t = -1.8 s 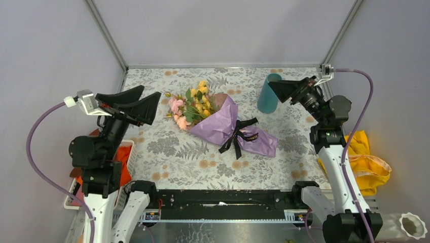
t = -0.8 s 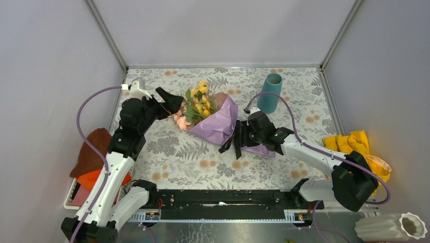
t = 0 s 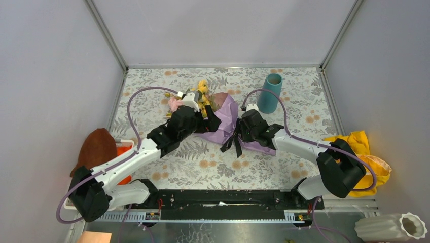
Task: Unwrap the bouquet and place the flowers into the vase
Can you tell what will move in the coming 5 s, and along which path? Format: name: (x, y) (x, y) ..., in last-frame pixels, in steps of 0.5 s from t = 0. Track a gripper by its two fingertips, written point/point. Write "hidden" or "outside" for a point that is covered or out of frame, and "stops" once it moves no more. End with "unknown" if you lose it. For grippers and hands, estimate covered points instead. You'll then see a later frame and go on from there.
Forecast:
black ribbon: (239, 135) (239, 135) (239, 131) (241, 127) (249, 123) (252, 122) (252, 123) (253, 124) (253, 125) (252, 125) (243, 126)
robot's left gripper: (204, 120)/(219, 120) (209, 125)/(224, 124) (212, 128)/(227, 127) (213, 127)/(228, 126) (213, 127)/(228, 125) (209, 127)/(224, 127) (215, 147)/(230, 150) (226, 144)/(239, 147) (231, 141)/(240, 143) (234, 142)/(234, 142) (221, 134)/(221, 134)
robot's right gripper: (242, 136)/(244, 135) (243, 131)/(243, 131) (246, 117)/(246, 117) (259, 106)/(259, 106) (275, 97)/(275, 97) (268, 90)/(268, 90) (264, 86)/(264, 86) (269, 88)/(269, 88) (266, 92)/(266, 92) (263, 94)/(263, 94) (261, 96)/(261, 96)

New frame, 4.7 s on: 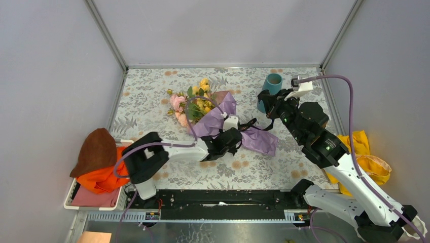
black ribbon: (252, 126) (236, 126) (220, 126) (215, 127) (214, 130) (212, 132) (208, 135) (204, 135) stops
purple and pink wrapping paper: (233, 127) (233, 127) (233, 127) (233, 127) (233, 127) (232, 127) (230, 127) (223, 132) stops
robot's left gripper: (233, 141)/(233, 141) (205, 130)/(205, 130) (163, 131)/(163, 131) (140, 134)/(145, 131) (160, 139)/(174, 135) (191, 138)/(206, 137) (193, 141)/(207, 139) (208, 142)/(215, 142) (221, 144)/(224, 145) (218, 139)/(222, 140) (217, 137)/(221, 138)
robot's right gripper: (263, 95)/(263, 95) (260, 96)/(260, 96) (257, 92)/(257, 92) (242, 70)/(244, 70) (247, 82)/(258, 82) (252, 126)/(263, 125) (246, 133)/(247, 133) (235, 142)/(235, 142) (235, 141)/(237, 140) stops

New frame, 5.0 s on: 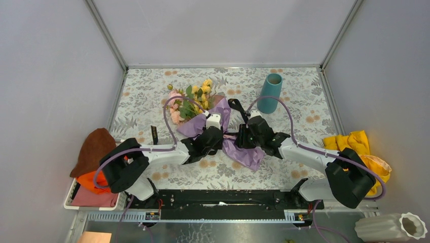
black ribbon: (204, 135) (204, 135) (203, 135) (208, 133) (184, 132) (178, 139) (178, 145) (175, 155) (175, 154) (190, 141) (204, 138)
purple and pink wrapping paper: (221, 132) (221, 132) (218, 131) (214, 129) (214, 129) (211, 131) stops
robot's left gripper: (217, 137)/(222, 138) (219, 136)/(219, 136) (209, 137)/(209, 137) (184, 134)/(184, 134) (139, 130)/(139, 130) (123, 138)/(123, 138) (127, 139)/(127, 139) (129, 139)/(130, 138) (130, 138)/(132, 137) (146, 133)/(148, 132) (158, 131)/(160, 131)
robot's right gripper: (235, 142)/(240, 142) (234, 141)/(240, 141) (230, 142)/(235, 141) (227, 139)/(232, 139) (227, 138)/(232, 138) (229, 132)/(236, 131) (215, 141)/(223, 139) (205, 135)/(211, 134) (206, 134)/(206, 134) (221, 114)/(222, 114) (245, 104)/(254, 105)

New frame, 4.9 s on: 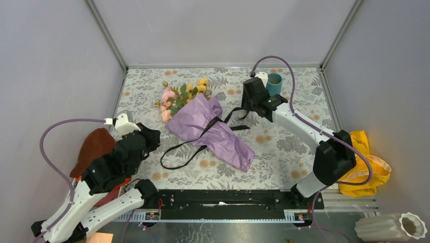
black ribbon: (204, 138) (204, 138) (206, 138) (207, 139) (211, 141) (214, 143) (214, 144) (216, 146) (216, 149) stops
purple and pink wrapping paper: (210, 132) (210, 132) (206, 138) (203, 143) (193, 150) (187, 151) stops
robot's left gripper: (157, 132)/(159, 131) (160, 130)/(162, 129) (162, 128)/(165, 127) (157, 120)/(160, 119) (149, 119)/(154, 117) (134, 119)/(140, 115) (140, 120)/(145, 116) (141, 121)/(147, 118) (142, 122)/(148, 119) (149, 125)/(156, 121) (152, 124)/(159, 120)
robot's right gripper: (244, 104)/(253, 104) (234, 122)/(244, 121) (226, 137)/(230, 136) (199, 150)/(200, 149) (181, 190)/(187, 183) (183, 171)/(193, 162) (198, 165)/(208, 158) (199, 162)/(201, 161) (192, 166)/(193, 165) (186, 160)/(197, 151) (196, 159)/(205, 151)

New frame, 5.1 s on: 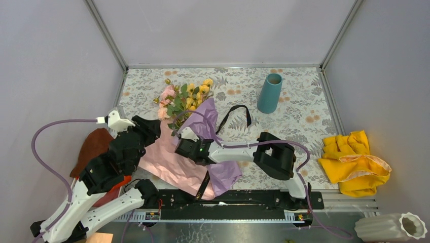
black ribbon: (216, 151) (216, 158) (215, 165) stops
purple and pink wrapping paper: (189, 152) (197, 148) (204, 145) (206, 143) (208, 141) stops
yellow flower stem: (200, 113) (202, 109) (204, 106) (204, 105) (204, 105) (204, 105) (204, 105) (204, 100) (205, 93) (199, 85) (198, 94)
robot's left gripper: (152, 124)/(159, 120) (157, 124)/(164, 120) (167, 124)/(174, 120) (174, 125)/(182, 122) (164, 124)/(175, 118) (165, 125)/(177, 119) (165, 125)/(178, 119) (166, 126)/(179, 121) (176, 127)/(189, 122) (194, 122)/(203, 116) (202, 121)/(208, 116)
robot's right gripper: (200, 154)/(205, 151) (206, 146)/(206, 146) (238, 123)/(238, 123) (255, 125)/(265, 125) (248, 115)/(258, 115) (216, 117)/(227, 113) (220, 137)/(226, 134) (226, 137)/(228, 136) (225, 132)/(225, 132) (216, 123)/(216, 123) (216, 129)/(216, 129)

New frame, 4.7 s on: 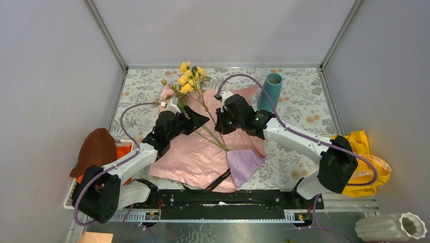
yellow flower stem: (198, 94) (198, 95) (199, 87) (196, 93) (202, 93) (213, 82) (226, 61) (238, 44) hidden (286, 24) (286, 38)
robot's left gripper: (201, 122)/(208, 117) (203, 120)/(208, 116) (209, 119)/(209, 119) (207, 122)/(207, 122) (211, 127)/(211, 127) (214, 132)/(214, 132) (209, 127)/(216, 128) (203, 127)/(212, 129) stops
robot's right gripper: (217, 128)/(217, 128) (213, 130)/(213, 130) (209, 136)/(209, 136) (210, 126)/(222, 120) (197, 104)/(210, 99) (201, 99)/(202, 99) (207, 95)/(207, 95) (248, 43)/(248, 43) (302, 1)/(302, 1) (290, 27)/(290, 27) (280, 55)/(280, 55)

